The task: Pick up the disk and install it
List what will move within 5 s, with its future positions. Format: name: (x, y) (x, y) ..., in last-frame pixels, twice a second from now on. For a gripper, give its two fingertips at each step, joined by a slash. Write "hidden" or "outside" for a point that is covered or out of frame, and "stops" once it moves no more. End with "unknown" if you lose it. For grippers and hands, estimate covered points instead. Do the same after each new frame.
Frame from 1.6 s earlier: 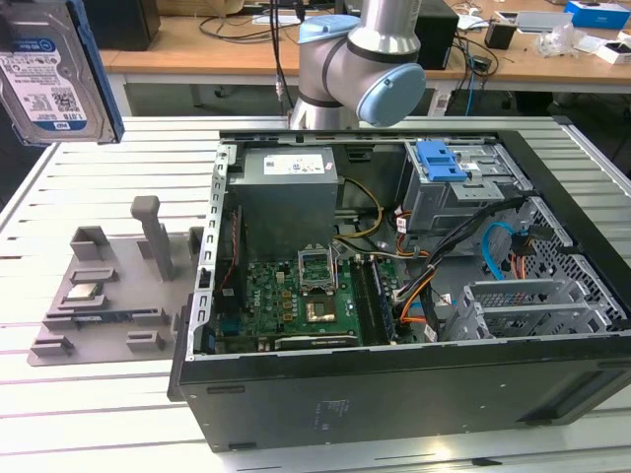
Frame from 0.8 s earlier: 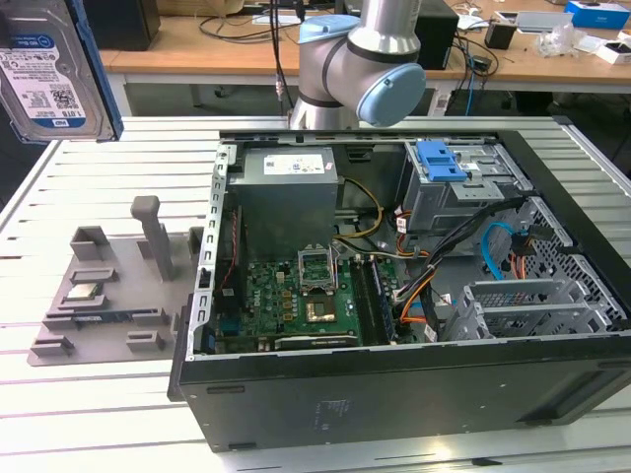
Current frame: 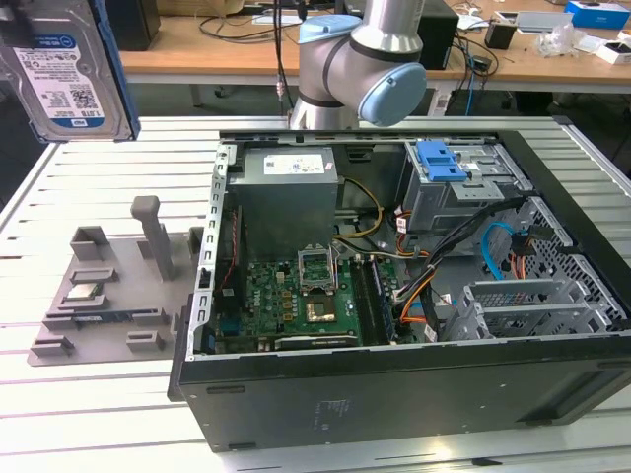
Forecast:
hard disk in blue caddy: (63, 65) (85, 65) (109, 65) (159, 65) (189, 65) (212, 65) (230, 65) (249, 65) (266, 65) (286, 65) (308, 65)
black robot gripper: (21, 44)/(30, 36) (46, 44)/(54, 36) (72, 45)/(79, 37) (128, 45)/(133, 37) (161, 45)/(165, 37) (186, 45)/(190, 38) (206, 46)/(209, 38) (226, 46)/(228, 38) (245, 46)/(246, 38) (266, 46)/(267, 38) (290, 46)/(290, 38)

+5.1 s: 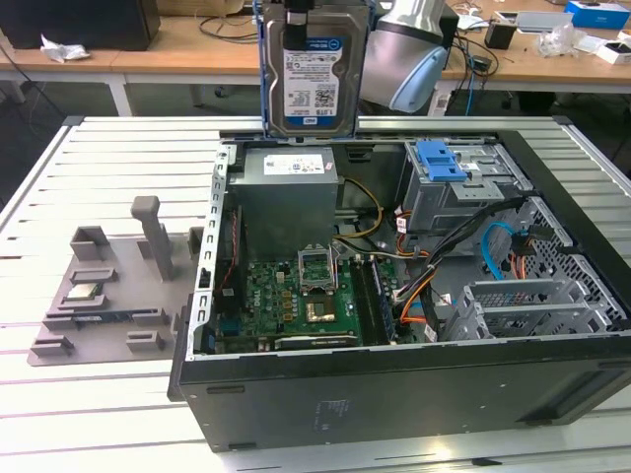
hard disk in blue caddy: (313, 65) (326, 65) (340, 65) (341, 66) (342, 72) (344, 80) (347, 91) (350, 103) (354, 115) (357, 127) (360, 139)
black robot gripper: (295, 46)/(295, 38) (310, 47)/(309, 39) (324, 47)/(323, 39) (325, 48)/(324, 40) (326, 53)/(325, 45) (327, 61)/(326, 52) (330, 73)/(329, 64) (333, 85)/(331, 75) (335, 97)/(333, 86) (338, 108)/(336, 97) (340, 120)/(338, 109)

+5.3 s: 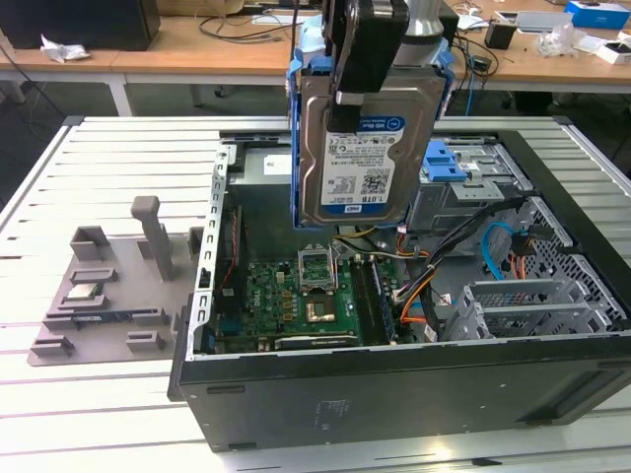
hard disk in blue caddy: (362, 146) (366, 159) (370, 173) (374, 187) (376, 195) (385, 196) (397, 196) (435, 196) (483, 196) (519, 197) (554, 197)
black robot gripper: (342, 128)/(340, 116) (345, 143)/(343, 130) (349, 158)/(346, 145) (352, 173)/(349, 159) (354, 182)/(351, 167) (363, 183)/(359, 169) (378, 183)/(373, 169) (421, 183)/(415, 169) (476, 183)/(468, 169) (517, 184)/(507, 169) (557, 185)/(545, 170)

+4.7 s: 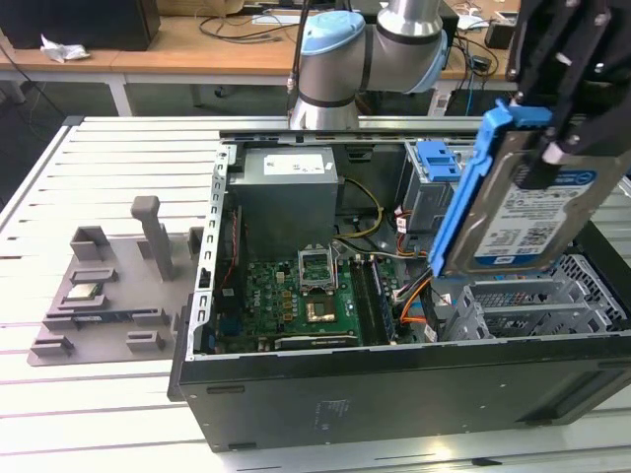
hard disk in blue caddy: (533, 197) (567, 198) (587, 200) (587, 204) (586, 208) (583, 216) (575, 228) (568, 240) (561, 252) (553, 264) (543, 276)
black robot gripper: (533, 184)/(523, 169) (572, 185)/(560, 170) (596, 187)/(583, 172) (596, 191)/(583, 176) (596, 196)/(583, 181) (593, 203)/(581, 188) (586, 215)/(574, 200) (578, 227)/(567, 213) (570, 240)/(560, 225) (563, 250)/(553, 235) (559, 254)/(546, 238)

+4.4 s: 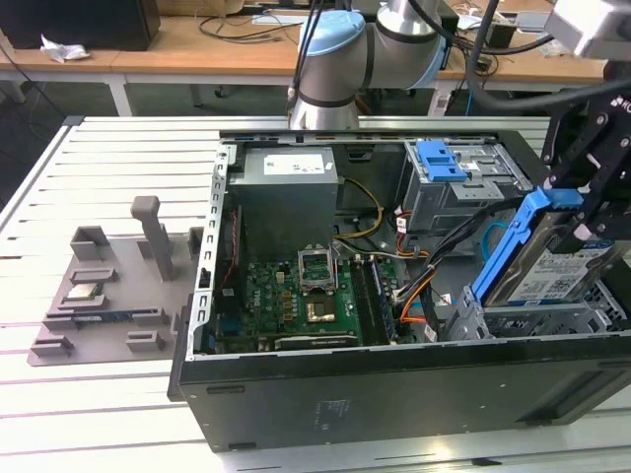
hard disk in blue caddy: (555, 261) (545, 274) (535, 286) (525, 299) (516, 311) (512, 316) stops
black robot gripper: (564, 249)/(554, 235) (560, 254)/(548, 237) (555, 258)/(541, 240) (551, 262)/(535, 243) (547, 266)/(528, 245) (544, 265)/(526, 245) (543, 260)/(527, 243) (541, 255)/(527, 241) (544, 245)/(532, 232) (547, 235)/(536, 223) (550, 225)/(540, 214)

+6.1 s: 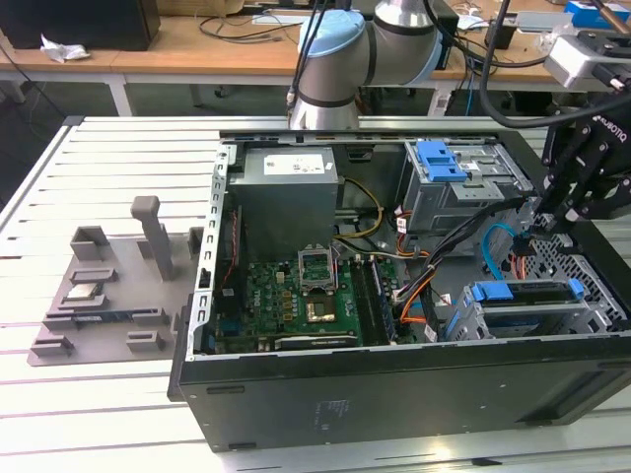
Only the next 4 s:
black power cable connector: (540, 233) (540, 233) (540, 233) (540, 233) (539, 233) (540, 237) (546, 256) (551, 269) (554, 277)
black robot gripper: (558, 230)/(538, 210) (554, 232)/(536, 215) (551, 234)/(533, 220) (547, 237)/(531, 225) (544, 237)/(531, 228) (544, 241)/(534, 233) (550, 261)/(540, 252) (555, 273)/(545, 264) (559, 281)/(548, 272)

